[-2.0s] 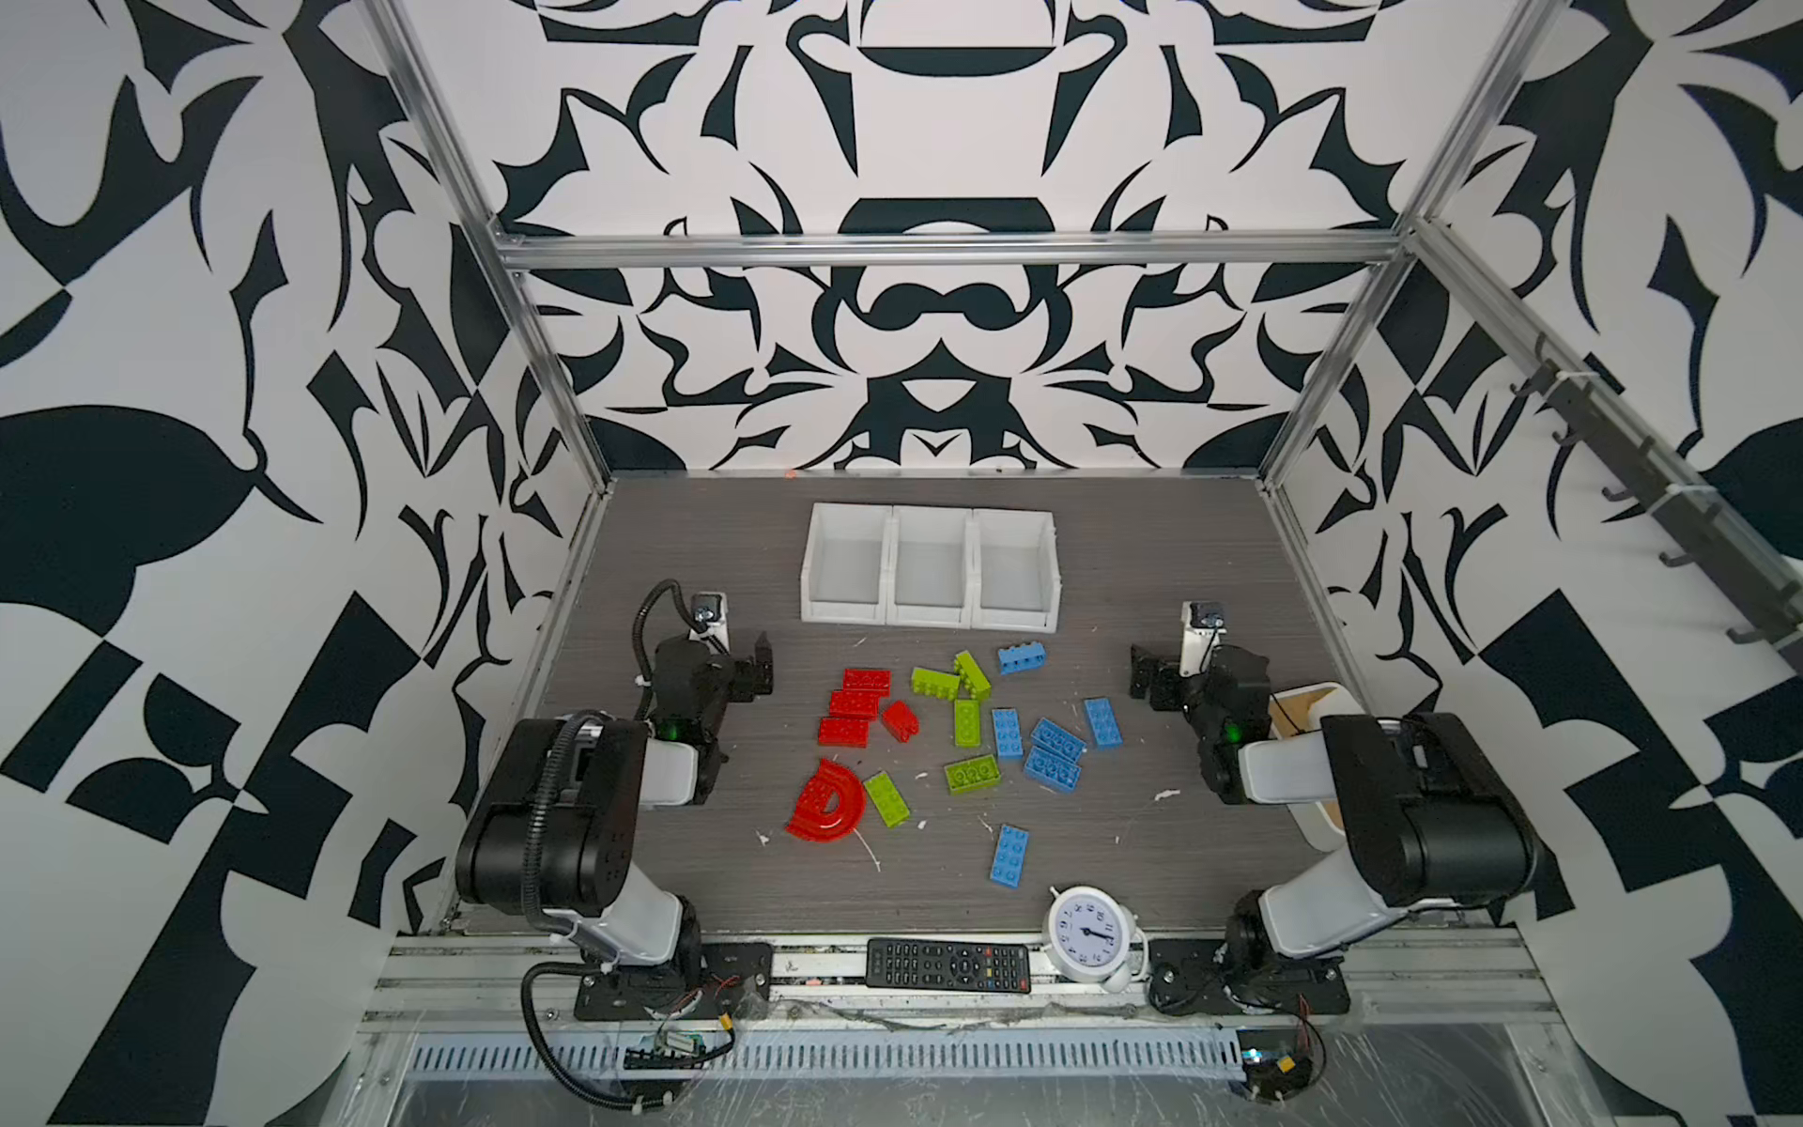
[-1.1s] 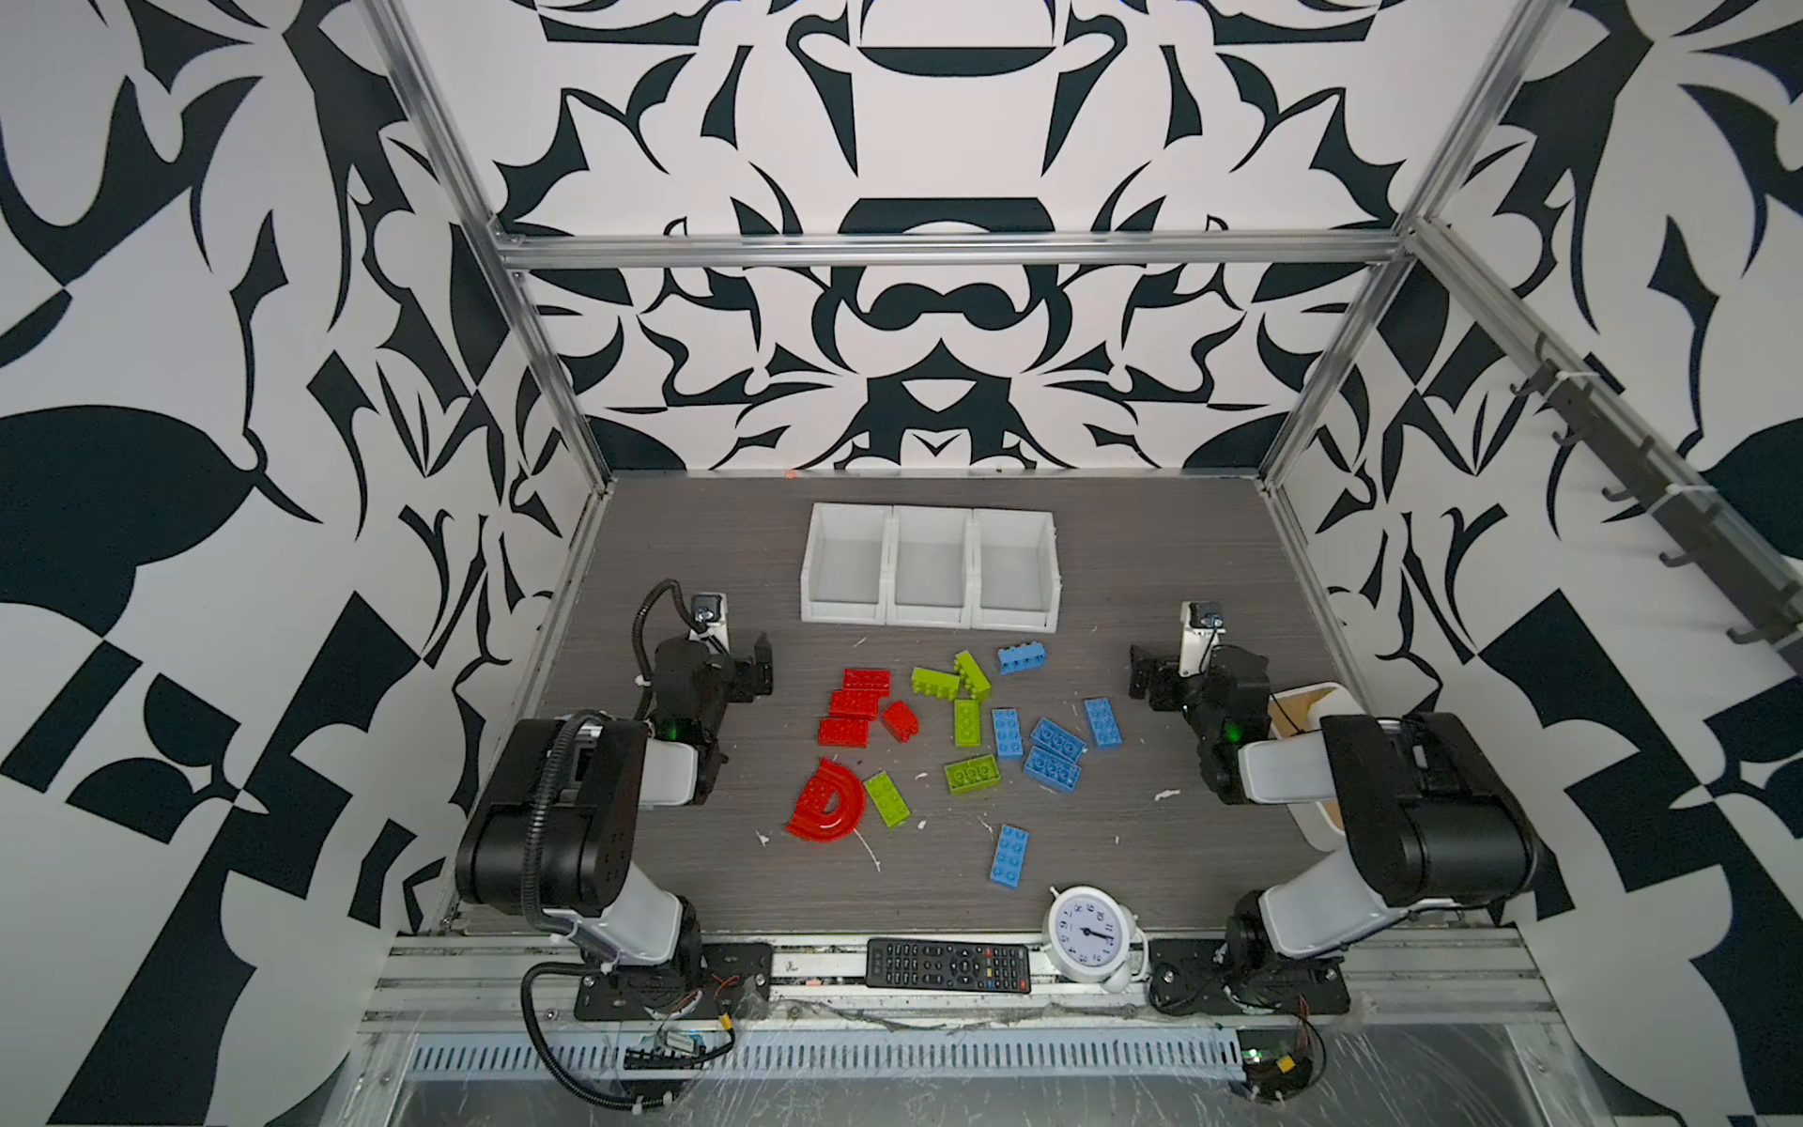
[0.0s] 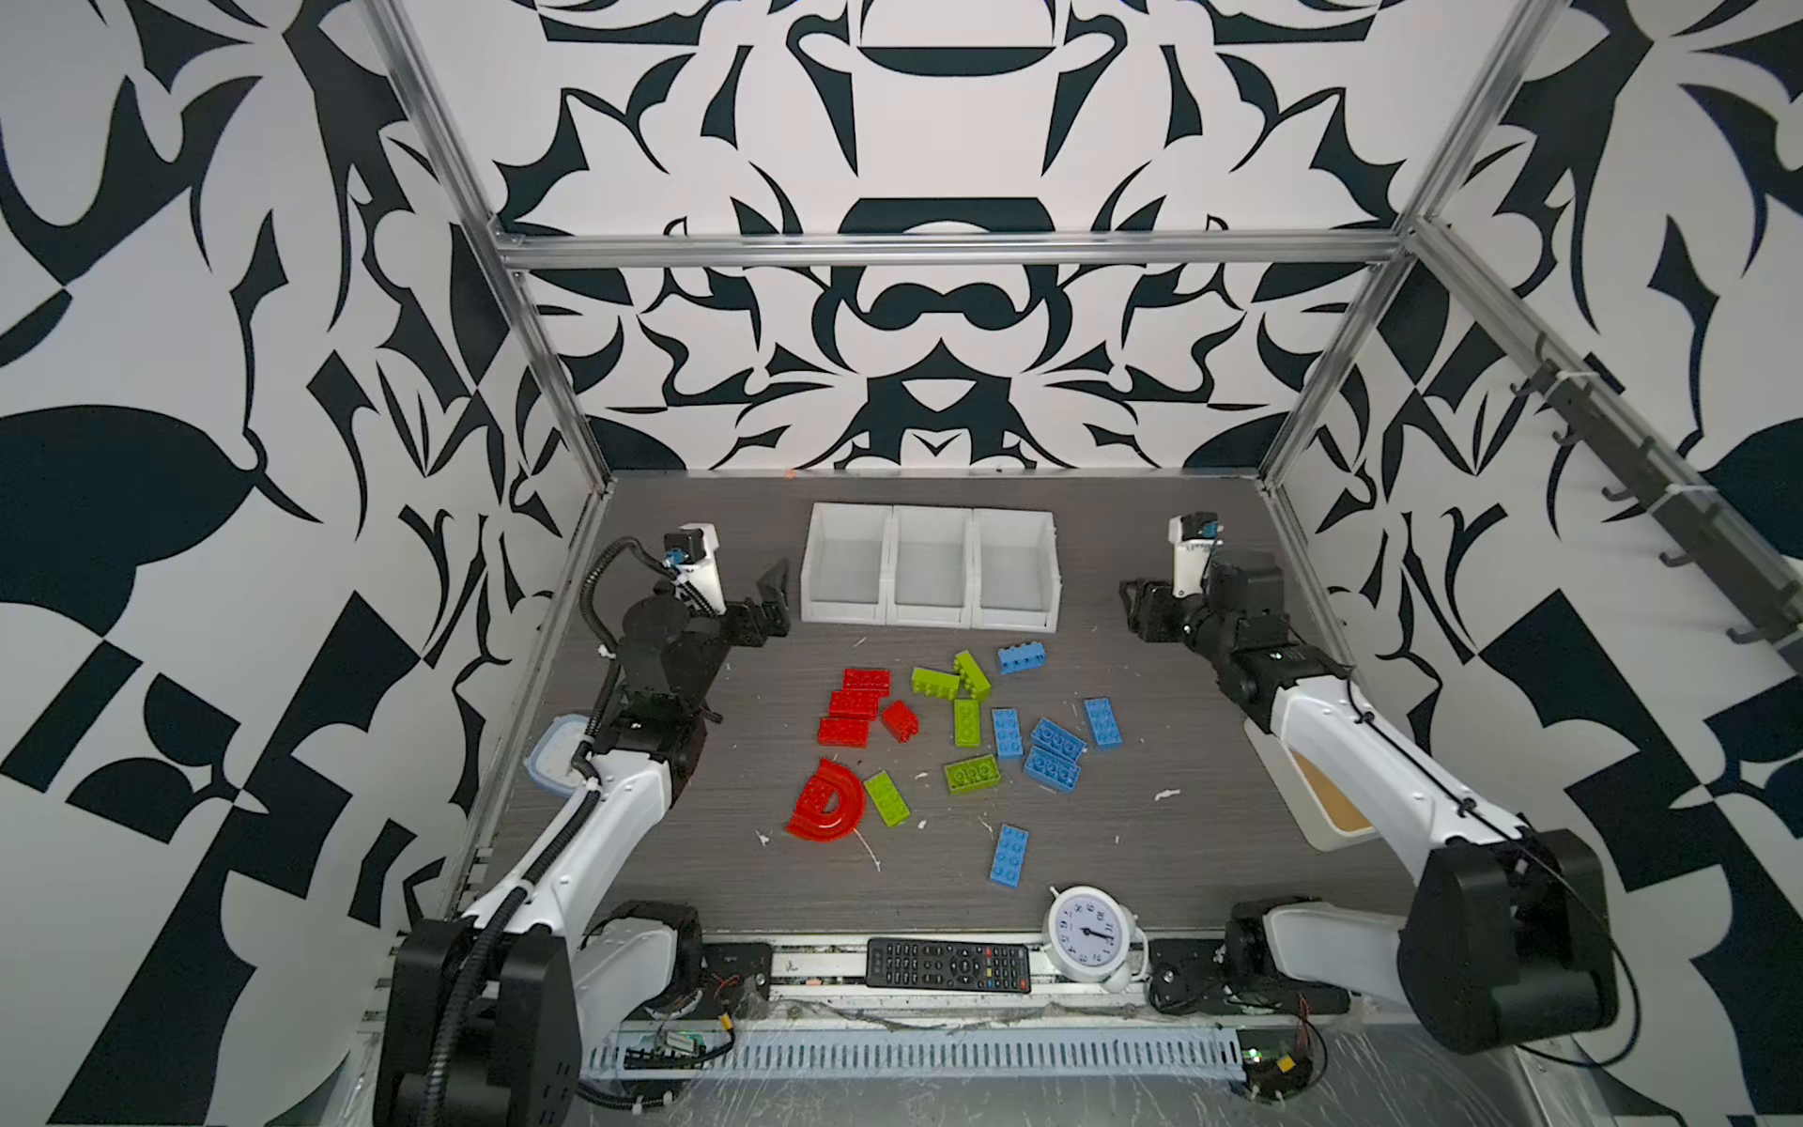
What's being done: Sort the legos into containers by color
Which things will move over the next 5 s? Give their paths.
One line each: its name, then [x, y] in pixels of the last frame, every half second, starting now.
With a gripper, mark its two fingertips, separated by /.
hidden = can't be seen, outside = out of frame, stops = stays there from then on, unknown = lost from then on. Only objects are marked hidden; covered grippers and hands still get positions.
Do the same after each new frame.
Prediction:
blue lego brick: [1101, 721] [1101, 721] [1101, 721] [1105, 699] [1091, 655] [1039, 576] [1021, 568] [1014, 583] stops
robot's left gripper: [719, 562]/[791, 566] [801, 640]/[860, 654] [796, 637]/[857, 651] [796, 637]/[857, 651] [797, 638]/[858, 653] [796, 639]/[857, 653] [796, 638]/[857, 652] [795, 633]/[856, 648] [795, 634]/[856, 649] [804, 645]/[863, 658] [805, 644]/[864, 658]
robot's right gripper: [1121, 589]/[1160, 590] [1080, 714]/[1114, 710] [1082, 718]/[1116, 713] [1086, 720]/[1108, 717] [1080, 644]/[1103, 641] [1021, 566]/[1042, 563] [1003, 547]/[1023, 545] [1005, 540]/[1036, 535] [1023, 693]/[1056, 684] [1023, 794]/[1061, 788] [1002, 837]/[1041, 830]

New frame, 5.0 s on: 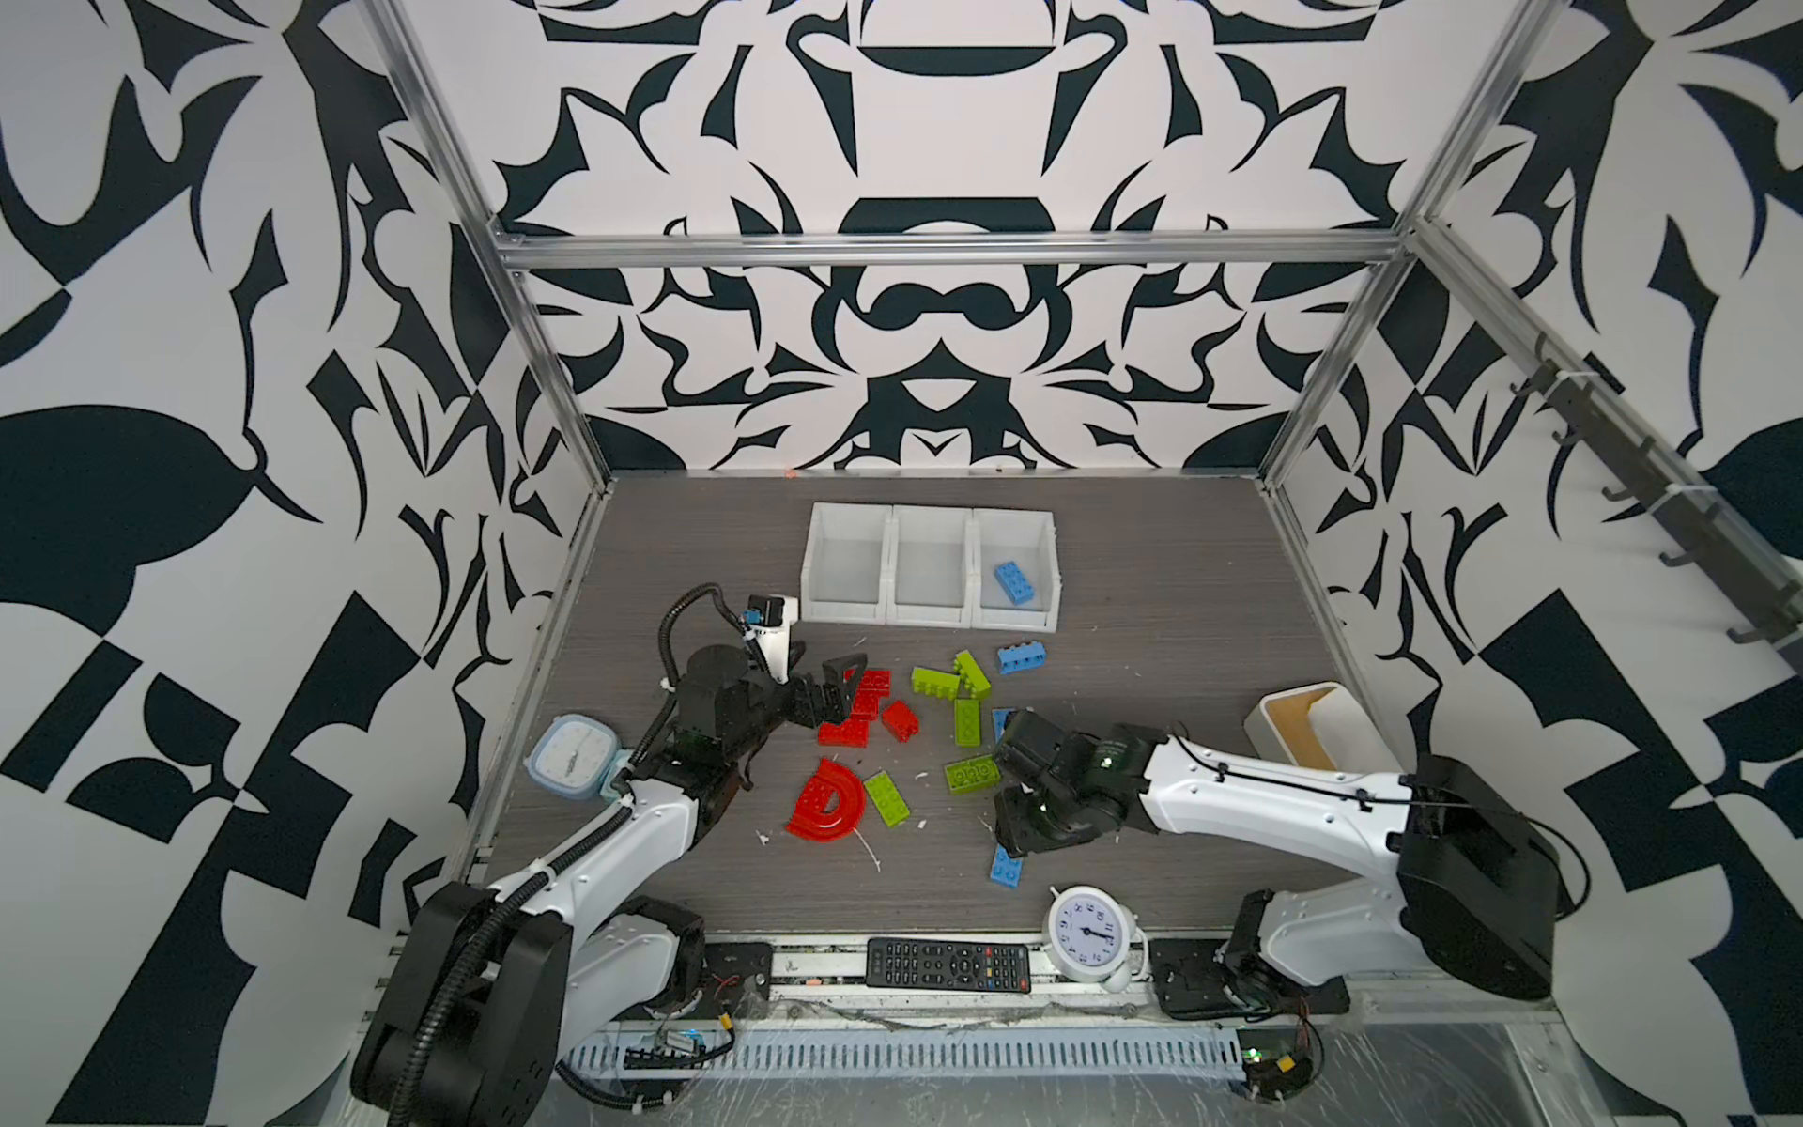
blue lego brick: [1009, 857] [1009, 857] [1009, 857] [1009, 803] [1015, 712] [1035, 581] [1016, 558] [1001, 571] [992, 583] stops
robot's right gripper: [1000, 837]/[1039, 830] [994, 845]/[1033, 838] [989, 842]/[1017, 836] [985, 825]/[1007, 819] [999, 673]/[1020, 669] [1019, 553]/[1038, 550] [1004, 534]/[1021, 532] [994, 531]/[1016, 530] [1015, 562]/[1045, 560] [996, 678]/[1029, 663] [992, 713]/[1025, 698]

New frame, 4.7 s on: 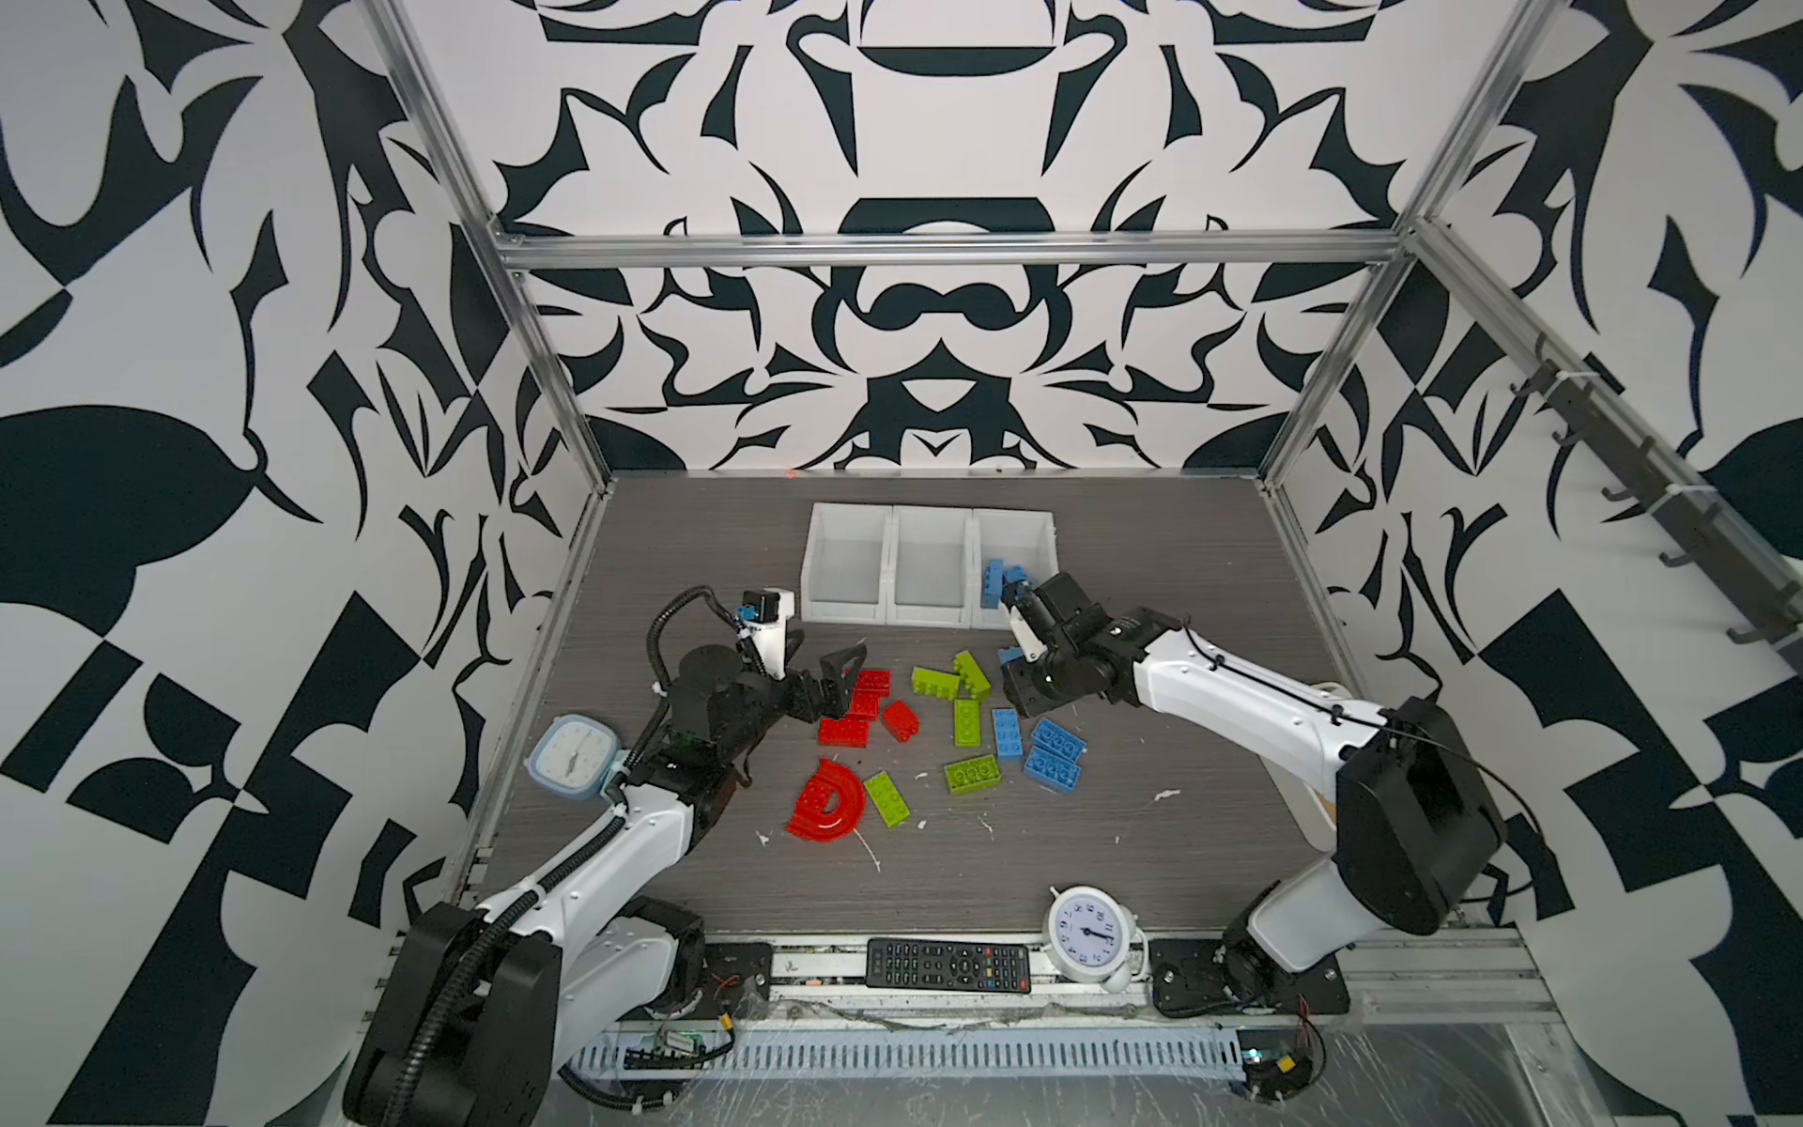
blue lego brick: [1006, 733] [1006, 733] [1006, 733] [1006, 731] [1009, 713] [1022, 640] [1031, 568] [1033, 545] [1017, 561] stops
robot's right gripper: [1007, 693]/[1041, 680] [991, 724]/[1023, 708] [991, 733]/[1018, 720] [994, 736]/[1015, 727] [994, 722]/[1015, 713] [1011, 639]/[1033, 633] [1006, 553]/[1026, 550] [1020, 541]/[1039, 539] [1011, 540]/[1036, 537] [1023, 573]/[1059, 567] [1021, 665]/[1060, 656]

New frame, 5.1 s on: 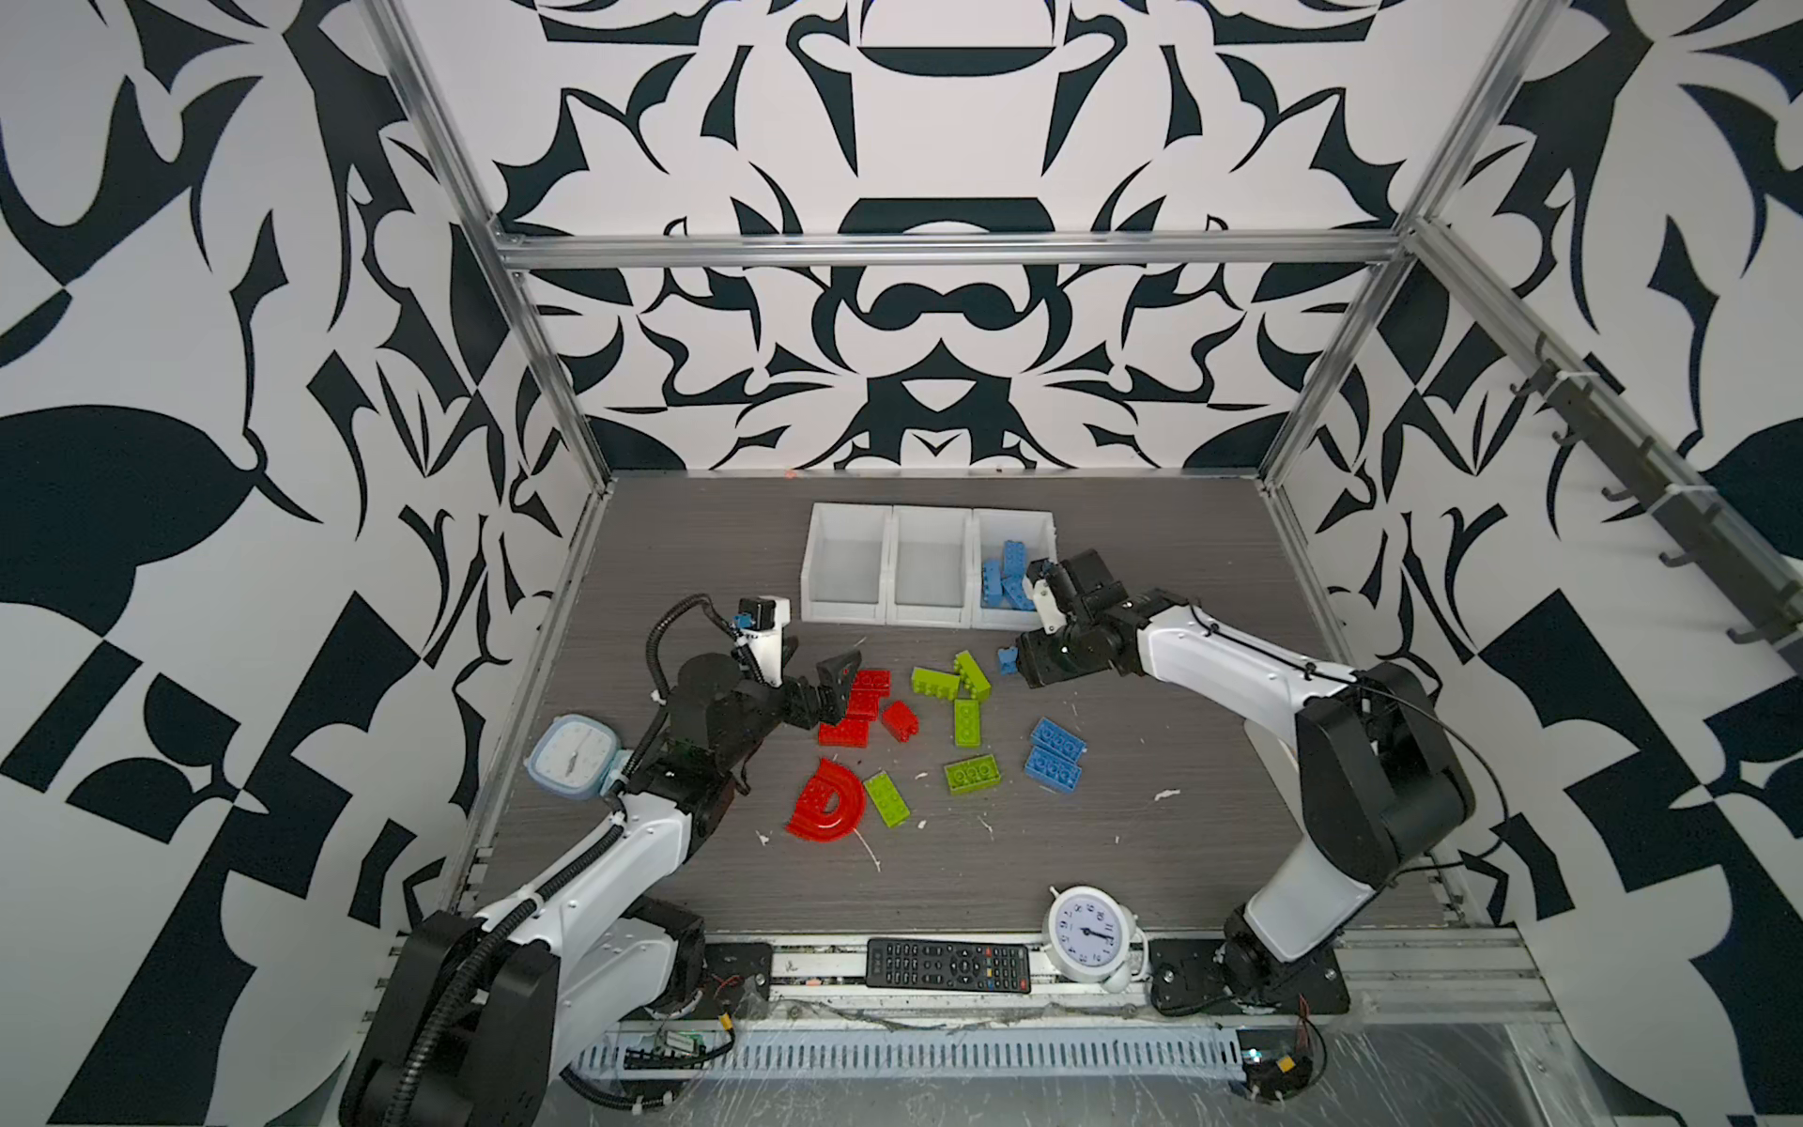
blue lego brick: [1020, 656] [1020, 656] [1018, 656] [1017, 656] [1018, 633] [1019, 594] [1020, 555] [1021, 538] [1022, 521] [1020, 540] [1020, 544]
robot's right gripper: [1020, 666]/[1059, 656] [1006, 662]/[1052, 650] [997, 656]/[1045, 643] [997, 663]/[1044, 649] [1002, 662]/[1041, 649] [1007, 630]/[1048, 617] [1002, 552]/[1043, 539] [1005, 527]/[1043, 517] [1001, 520]/[1038, 510] [1001, 532]/[1045, 519] [1051, 635]/[1102, 630]

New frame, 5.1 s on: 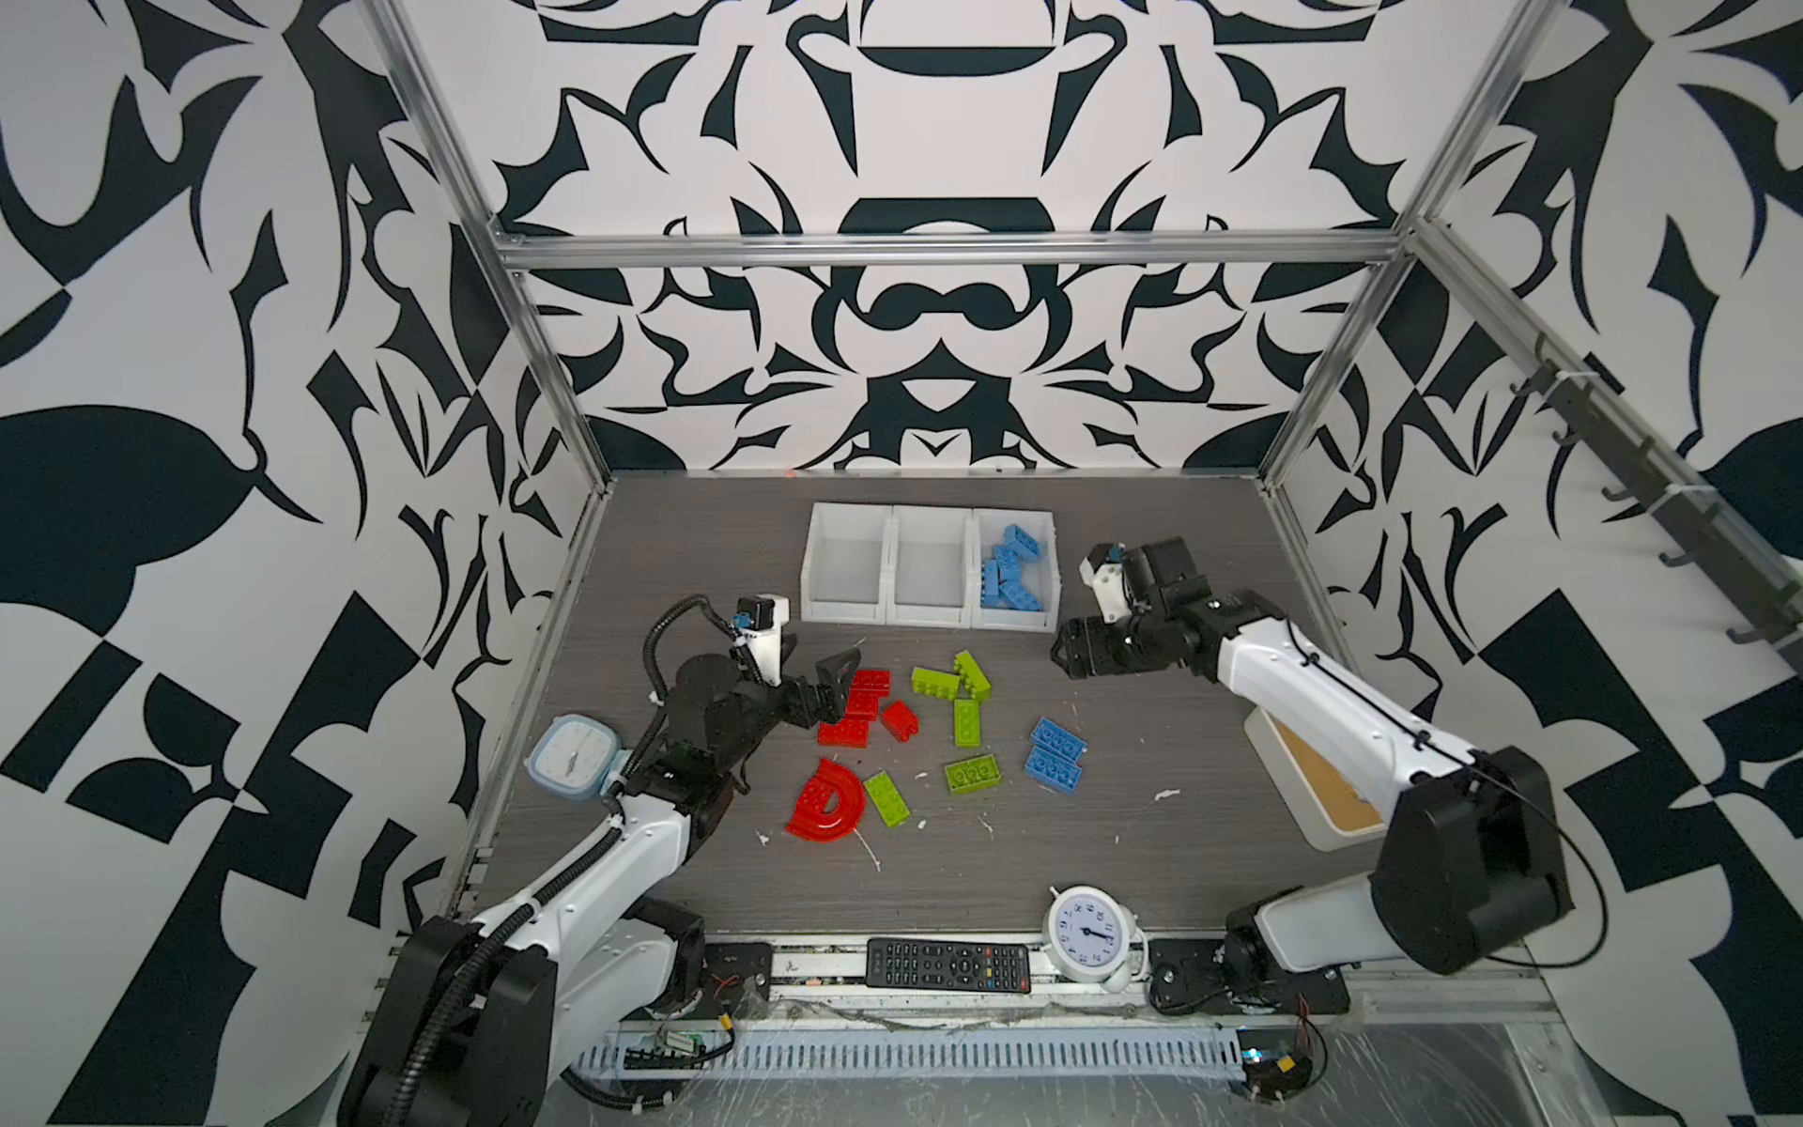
blue lego brick: [1056, 741] [1056, 741] [1056, 741] [1056, 741] [1044, 735] [1041, 734] [1054, 747] [1054, 749] [1059, 750] [1093, 752] [1087, 737]
robot's right gripper: [1053, 657]/[1104, 653] [1036, 728]/[1089, 724] [1031, 742]/[1083, 744] [1029, 744]/[1080, 746] [994, 734]/[1043, 727] [998, 736]/[1043, 722] [1003, 739]/[1048, 721] [1023, 739]/[1064, 719] [1035, 750]/[1073, 730] [1074, 751]/[1107, 742] [1075, 748]/[1096, 742]

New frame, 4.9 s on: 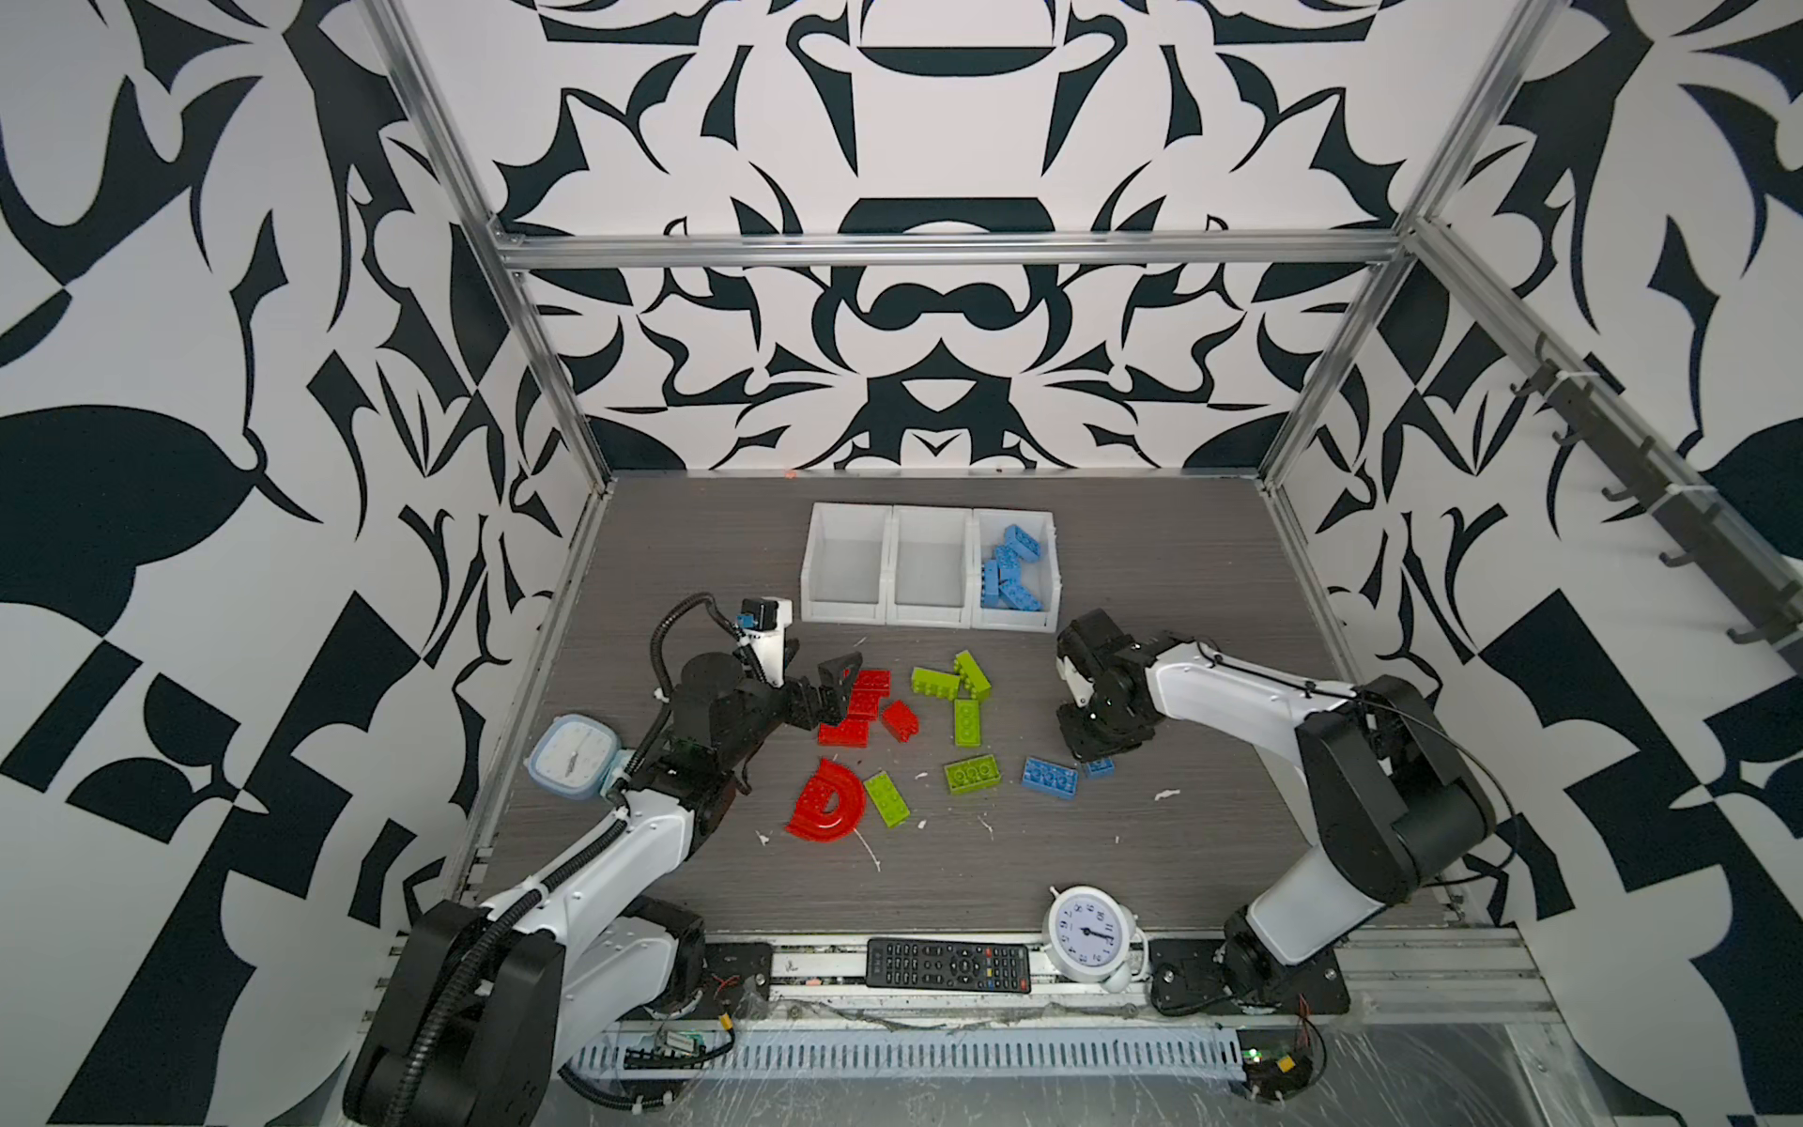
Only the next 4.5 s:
blue lego brick: [1093, 752] [1051, 637] [1037, 562] [1027, 567] stops
robot's right gripper: [1076, 751]/[1098, 746] [1036, 634]/[1057, 629] [1022, 547]/[1041, 543] [1007, 548]/[1040, 540] [1022, 601]/[1064, 591] [1005, 760]/[1043, 731] [1016, 784]/[1058, 758] [1021, 789]/[1065, 764] [1025, 786]/[1057, 769] [1029, 784]/[1050, 773]

